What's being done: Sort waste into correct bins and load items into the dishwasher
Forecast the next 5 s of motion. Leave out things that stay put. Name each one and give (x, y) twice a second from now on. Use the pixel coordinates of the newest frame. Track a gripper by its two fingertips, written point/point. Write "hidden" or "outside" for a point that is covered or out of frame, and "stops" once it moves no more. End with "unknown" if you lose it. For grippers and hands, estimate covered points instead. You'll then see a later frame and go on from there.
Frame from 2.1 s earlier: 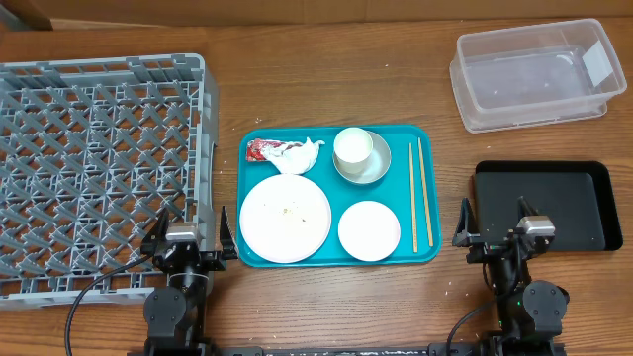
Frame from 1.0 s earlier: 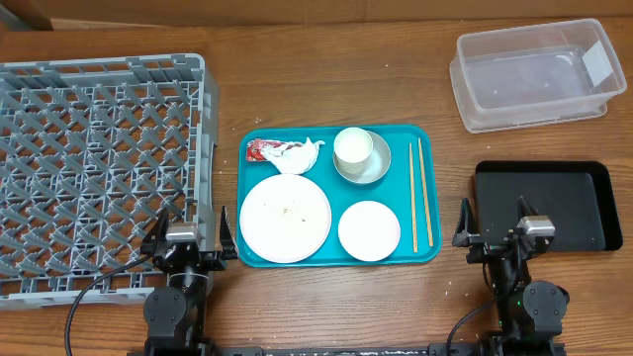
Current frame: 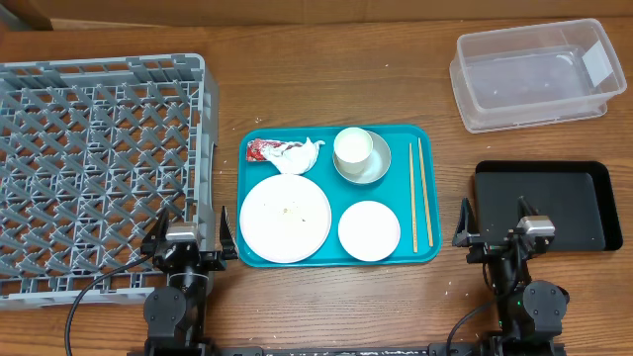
robot's left gripper: (169, 210)/(222, 208) (169, 210)/(222, 208) (204, 195)/(251, 211) (207, 179)/(253, 205) (237, 151)/(285, 155) (225, 139)/(277, 137) (123, 157)/(171, 124) (82, 196)/(109, 143) stops
robot's right gripper: (466, 200)/(519, 199) (466, 200)/(519, 199) (466, 200)/(519, 199) (466, 200)/(519, 199) (466, 200)/(519, 199) (466, 200)/(519, 199) (458, 201)/(510, 196) (469, 232)/(511, 193) (440, 179)/(485, 174) (335, 227)/(373, 213) (323, 224)/(359, 219)

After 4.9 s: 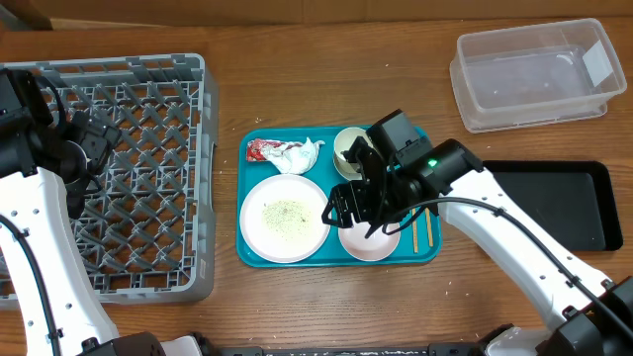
robot's left gripper: (83, 195)/(109, 142) (83, 195)/(109, 142) (83, 195)/(109, 142) (128, 196)/(150, 143) (287, 188)/(340, 178) (361, 200)/(407, 210) (385, 229)/(407, 237) (391, 240)/(405, 244) (391, 241)/(398, 243) (395, 245)/(395, 245) (366, 137)/(366, 137)
robot's right gripper: (324, 221)/(357, 217) (329, 219)/(373, 219) (436, 136)/(492, 163) (568, 129)/(608, 182) stops

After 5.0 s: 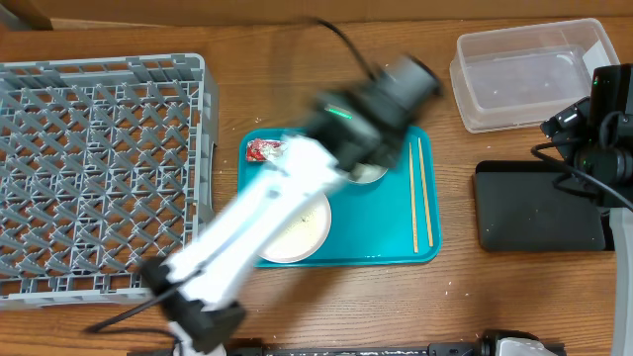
small pink bowl: hidden (161, 78) (121, 105) (107, 114) (114, 110) (120, 110) (114, 123) (112, 140) (114, 140) (114, 142) (111, 150)
robot's left gripper: (366, 137)/(366, 137) (166, 72)/(166, 72) (107, 96)/(107, 96) (93, 106)/(93, 106) (107, 104)/(107, 104) (109, 108)/(109, 108) (100, 127)/(99, 126) (41, 167)/(42, 158) (91, 115)/(91, 115) (111, 125)/(111, 125) (95, 156)/(95, 156)

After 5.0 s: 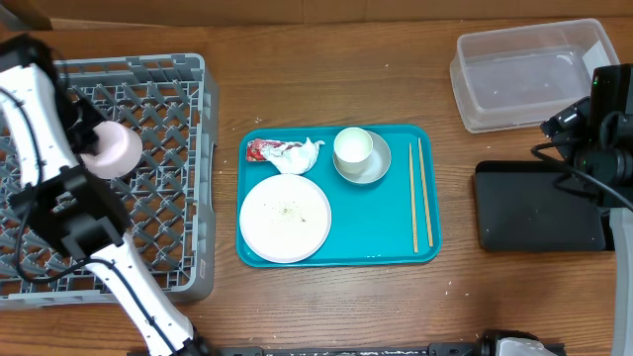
white cup: (353, 149) (353, 149) (353, 149) (353, 149) (353, 149) hidden (213, 75) (140, 145) (120, 175) stops
robot's left gripper: (95, 156)/(95, 156) (77, 114)/(77, 114) (250, 95)/(271, 91) (363, 135)/(384, 144) (369, 153)/(378, 157) (364, 133)/(364, 133) (181, 52)/(182, 52) (140, 136)/(140, 136) (107, 167)/(107, 166) (113, 166)/(113, 166) (120, 171)/(120, 171)

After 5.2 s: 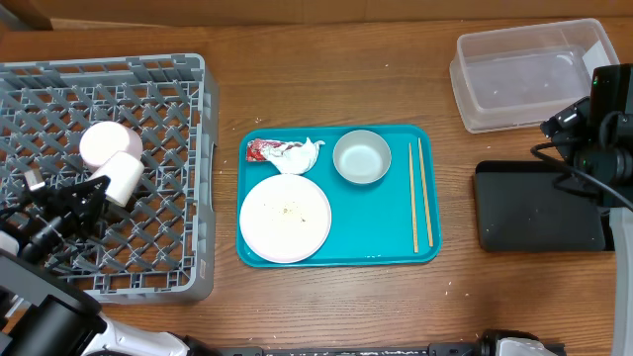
white cup: (118, 178) (120, 191) (123, 202) (123, 202) (122, 203) (121, 205) (121, 205) (119, 207) (117, 211) (117, 211) hidden
robot's left gripper: (109, 180)/(108, 180) (105, 215)/(102, 206) (54, 200)/(53, 196) (134, 169)/(134, 169) (115, 183)/(115, 183) (101, 209)/(101, 209) (98, 169)/(98, 169) (116, 194)/(116, 194) (103, 216)/(104, 216) (132, 161)/(169, 132) (190, 163)/(220, 150)

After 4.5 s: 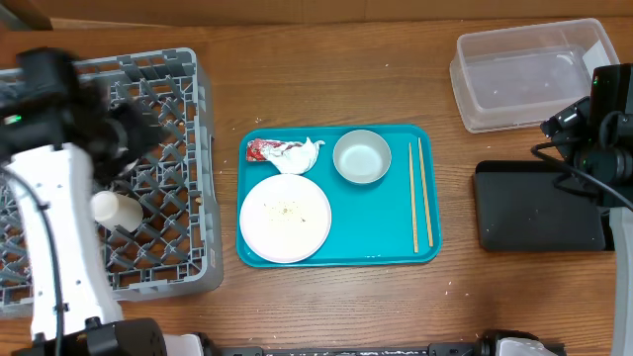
small pink bowl: (110, 149) (110, 149) (110, 149) (110, 149) (111, 148) (117, 143) stops
robot's left gripper: (132, 161)/(169, 132) (190, 163)/(220, 150) (197, 162)/(218, 154) (203, 156)/(210, 155) (204, 158)/(210, 158) (210, 159)/(216, 160) (211, 159)/(217, 160) (201, 125)/(224, 130) (260, 114)/(294, 111) (344, 158)/(366, 162) (376, 136)/(401, 145)

